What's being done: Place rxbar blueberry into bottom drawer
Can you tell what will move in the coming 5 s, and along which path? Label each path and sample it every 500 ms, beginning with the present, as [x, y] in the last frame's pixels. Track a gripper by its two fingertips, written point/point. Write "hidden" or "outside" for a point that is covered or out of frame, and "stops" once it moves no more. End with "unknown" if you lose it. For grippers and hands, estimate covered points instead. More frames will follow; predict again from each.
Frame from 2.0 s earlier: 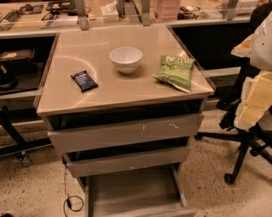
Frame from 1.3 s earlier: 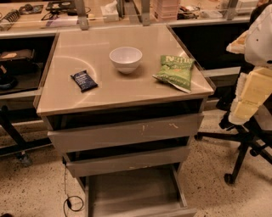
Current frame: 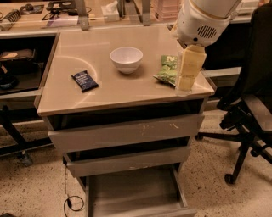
robot gripper with yellow fingers: [182, 93]/[171, 33] [158, 79]/[146, 24] [142, 72]/[127, 21] [129, 70]/[114, 23] [119, 71]/[104, 27] [110, 72]/[96, 31] [105, 74]/[92, 33] [95, 77]/[82, 39] [91, 80]/[78, 43] [88, 83]/[76, 48] [86, 90]/[74, 56]

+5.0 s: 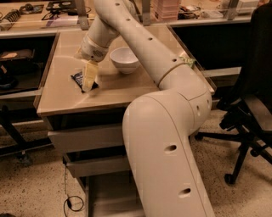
dark blue RXBAR blueberry bar: [85, 81] [85, 81] [85, 82] [85, 83] [85, 83] [85, 85] [87, 89] [88, 95] [89, 102] [89, 106] [89, 122]
robot gripper with yellow fingers: [86, 90]/[74, 56] [85, 94]/[77, 63] [84, 93]/[77, 71] [83, 92]/[78, 77] [82, 91]/[78, 80] [82, 92]/[78, 81] [79, 96]/[77, 87] [78, 99]/[77, 91] [77, 102]/[76, 96] [76, 105]/[76, 99] [78, 117]/[77, 112]

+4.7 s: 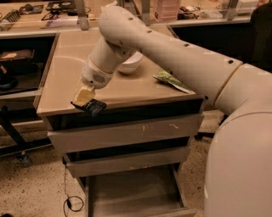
dark blue RXBAR blueberry bar: [89, 106] [90, 130] [90, 139] [92, 148] [95, 167] [101, 173] [107, 179] [112, 185] [114, 188] [113, 190] [114, 190]
robot gripper with yellow fingers: [76, 105]/[76, 99] [79, 123]/[78, 119] [81, 131]/[79, 127] [83, 139]/[81, 135] [88, 158]/[85, 154] [95, 164]/[93, 160] [102, 170]/[100, 167] [109, 176]/[106, 172] [111, 179]/[109, 175] [112, 181]/[109, 178] [113, 183]/[111, 179]

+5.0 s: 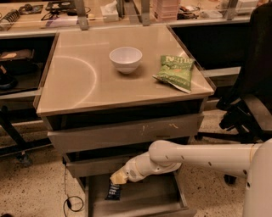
dark blue RXBAR blueberry bar: [114, 190] [115, 192] [119, 195] [123, 197] [122, 196] [123, 196] [123, 195] [124, 195] [125, 194] [124, 193] [122, 191]
robot gripper with yellow fingers: [113, 183]/[111, 179] [114, 184]/[112, 180] [119, 186]/[117, 182] [123, 188]/[121, 184] [122, 188]/[121, 184] [124, 188]/[123, 184] [125, 188]/[125, 184] [126, 187]/[126, 184] [127, 187]/[127, 184] [127, 186]/[126, 183] [126, 185]/[125, 181]

